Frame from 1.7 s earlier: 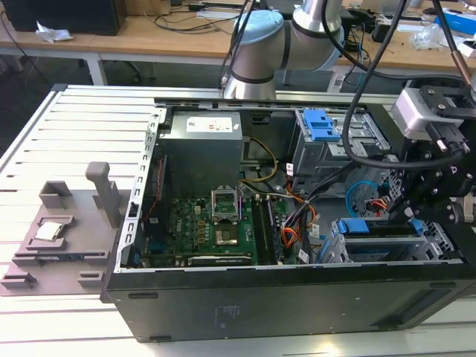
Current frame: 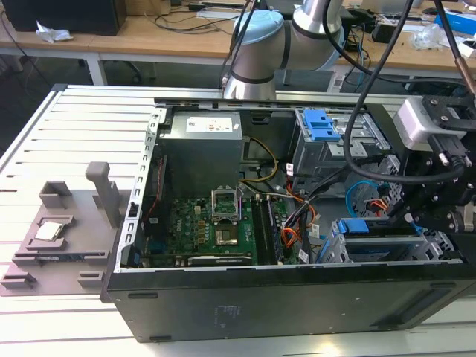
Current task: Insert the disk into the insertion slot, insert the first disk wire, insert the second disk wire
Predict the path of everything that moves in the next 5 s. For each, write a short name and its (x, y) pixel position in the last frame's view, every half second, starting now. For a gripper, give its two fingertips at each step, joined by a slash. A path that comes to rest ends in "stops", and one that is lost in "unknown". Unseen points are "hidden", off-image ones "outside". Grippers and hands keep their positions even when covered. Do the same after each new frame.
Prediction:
gripper: (398, 211)/(400, 215) (399, 206)/(403, 215) (409, 195)/(410, 197) (415, 189)/(415, 189) (415, 189)/(415, 189) (413, 184)/(417, 193) (404, 174)/(410, 187) (380, 175)/(386, 188) (378, 177)/(383, 190) (380, 182)/(381, 186) (382, 188)/(384, 192)

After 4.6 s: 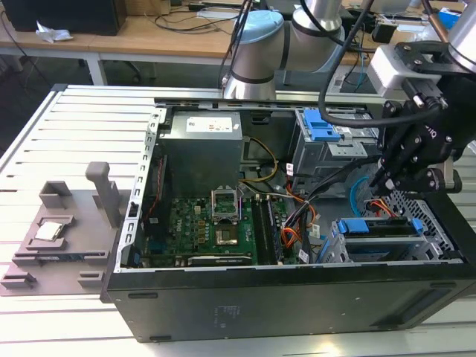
blue SATA data wire: (363, 193) (363, 198) (364, 202) (365, 203) stops
gripper: (380, 182)/(381, 186) (383, 191)/(384, 195) (383, 203)/(385, 207) (384, 207)/(386, 212) (385, 209)/(387, 213) (386, 210)/(388, 214) (384, 212)/(386, 216) (383, 212)/(385, 218) (389, 202)/(393, 211) (405, 188)/(405, 189) (407, 186)/(407, 187)

